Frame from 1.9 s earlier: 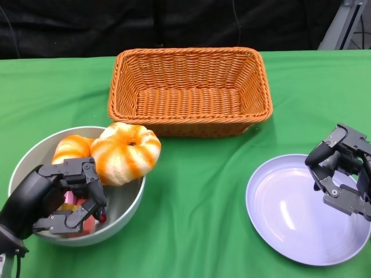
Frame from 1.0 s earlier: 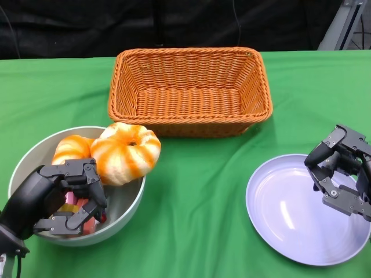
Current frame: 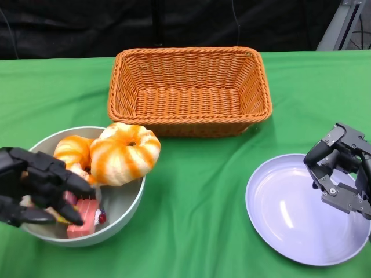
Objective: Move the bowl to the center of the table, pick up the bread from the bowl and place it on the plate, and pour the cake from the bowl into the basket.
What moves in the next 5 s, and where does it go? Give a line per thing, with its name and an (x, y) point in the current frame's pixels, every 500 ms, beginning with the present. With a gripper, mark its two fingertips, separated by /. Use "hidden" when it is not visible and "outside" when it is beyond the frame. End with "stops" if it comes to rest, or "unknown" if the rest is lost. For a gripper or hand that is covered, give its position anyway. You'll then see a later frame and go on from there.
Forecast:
grey bowl: (77, 186) (77, 186) (77, 186) (77, 186) (78, 186) (82, 187) (93, 190) (106, 193) (121, 196) (136, 199) (147, 201)
ring-shaped bread: (125, 153) (125, 153) (125, 153) (125, 153) (126, 153) (130, 154) (141, 156) (152, 158) (166, 160) (181, 164) (194, 168)
ring-shaped bread: (84, 163) (84, 163) (84, 163) (84, 163) (85, 163) (88, 164) (99, 166) (111, 169) (124, 172) (137, 175) (150, 176)
yellow cake slice: (53, 211) (53, 211) (53, 211) (53, 211) (54, 211) (58, 212) (69, 216) (83, 220) (98, 224) (111, 227) (120, 227)
pink cake slice: (85, 218) (85, 218) (85, 218) (85, 218) (86, 219) (90, 220) (102, 222) (115, 226) (130, 229) (143, 233) (151, 236)
purple cake slice: (64, 192) (64, 192) (64, 192) (64, 192) (65, 192) (68, 193) (78, 195) (89, 198) (102, 201) (115, 203) (125, 204)
chocolate cake slice: (88, 191) (88, 191) (88, 191) (88, 191) (89, 191) (92, 192) (102, 194) (113, 197) (127, 200) (139, 203) (148, 205)
left gripper: (54, 220)/(94, 192) (52, 162)/(35, 116) (10, 137)/(26, 94) (23, 130)/(24, 91) (32, 133)/(29, 102) (37, 137)/(37, 114) (42, 136)/(49, 118) (50, 138)/(62, 123) (62, 142)/(76, 128) (74, 146)/(90, 129) (83, 145)/(101, 127)

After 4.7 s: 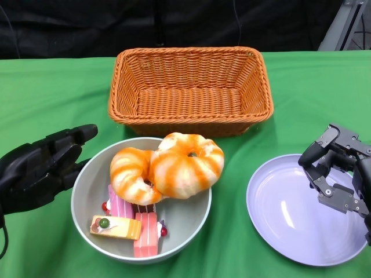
grey bowl: (141, 200) (151, 201) (157, 203) (153, 203) stops
ring-shaped bread: (187, 166) (199, 169) (206, 172) (202, 172) stops
ring-shaped bread: (143, 175) (154, 177) (162, 178) (158, 178) stops
yellow cake slice: (116, 228) (123, 227) stops
pink cake slice: (147, 235) (154, 236) stops
purple cake slice: (120, 204) (128, 204) (134, 204) stops
chocolate cake slice: (144, 204) (151, 205) (157, 206) stops
left gripper: (79, 147)/(96, 129) (86, 144)/(104, 126) (91, 141)/(108, 123) (87, 139)/(96, 117) (76, 135)/(80, 108) (74, 138)/(78, 114) (71, 140)/(76, 120) (69, 142)/(74, 124) stops
right gripper: (304, 167)/(300, 163) (303, 168)/(298, 163) (302, 168)/(297, 163) (302, 168)/(296, 163) (299, 166)/(293, 159) (294, 163)/(285, 147) (289, 160)/(277, 135) (281, 158)/(266, 130) (272, 151)/(256, 136) (271, 141)/(253, 142) (268, 140)/(249, 150)

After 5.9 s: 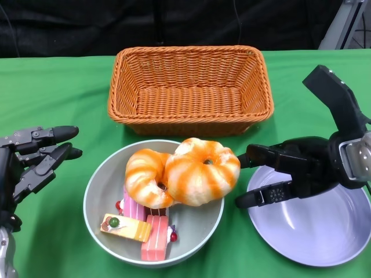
left gripper: (71, 144)/(78, 130) (71, 144)/(78, 130) (71, 144)/(78, 131) (72, 144)/(79, 132) (72, 145)/(79, 133) (72, 146)/(80, 134) (73, 147)/(81, 136) (74, 147)/(82, 136) stops
right gripper: (248, 151)/(235, 163) (243, 152)/(233, 165) (239, 152)/(233, 165) (236, 150)/(232, 164) (229, 150)/(228, 163) (224, 153)/(225, 164) (224, 153)/(225, 164) (224, 152)/(226, 164) (225, 153)/(227, 165) (225, 153)/(228, 166) (222, 156)/(224, 166)

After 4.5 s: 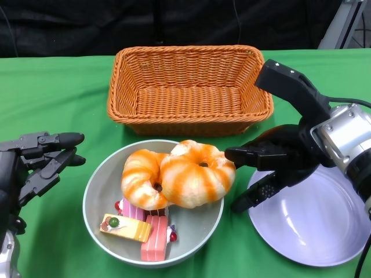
ring-shaped bread: (198, 174) (198, 174) (198, 174) (198, 174) (198, 174) (198, 173) (198, 171) (200, 170) (203, 164) (210, 153) (230, 153)
right gripper: (225, 153)/(228, 166) (222, 156)/(224, 166) (218, 155)/(222, 166) (214, 154)/(219, 165) (213, 157)/(213, 162) (213, 162)/(206, 158) (214, 155)/(207, 153) (215, 154)/(208, 151) (219, 148)/(212, 146) (227, 139)/(218, 135) (247, 141)/(236, 134)

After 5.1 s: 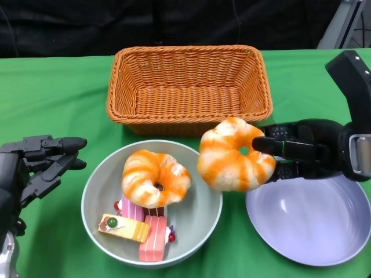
ring-shaped bread: (236, 155) (251, 169) (266, 189) (280, 189) (293, 189) (296, 191) (298, 192) (303, 194) (308, 197) (311, 199) (311, 199)
left gripper: (78, 152)/(86, 142) (77, 152)/(86, 142) (74, 151)/(82, 141) (74, 150)/(82, 140) (73, 149)/(81, 139) stops
right gripper: (253, 143)/(242, 136) (267, 157)/(256, 150) (282, 177)/(271, 170) (298, 177)/(285, 170) (313, 177)/(299, 170) (318, 177)/(303, 171) (327, 171)/(314, 163) (327, 165)/(315, 146) (319, 157)/(307, 122) (305, 153)/(293, 108) (283, 159)/(269, 115)

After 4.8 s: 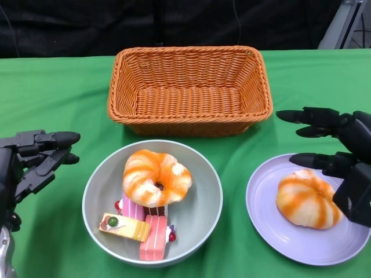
right gripper: (290, 159)/(277, 114) (273, 160)/(259, 116) (246, 165)/(227, 121) (219, 176)/(196, 134) (197, 186)/(169, 146) (184, 192)/(154, 155) (184, 197)/(153, 162) (185, 202)/(151, 169) (185, 206)/(151, 175) (188, 205)/(157, 177) (189, 206)/(159, 179)

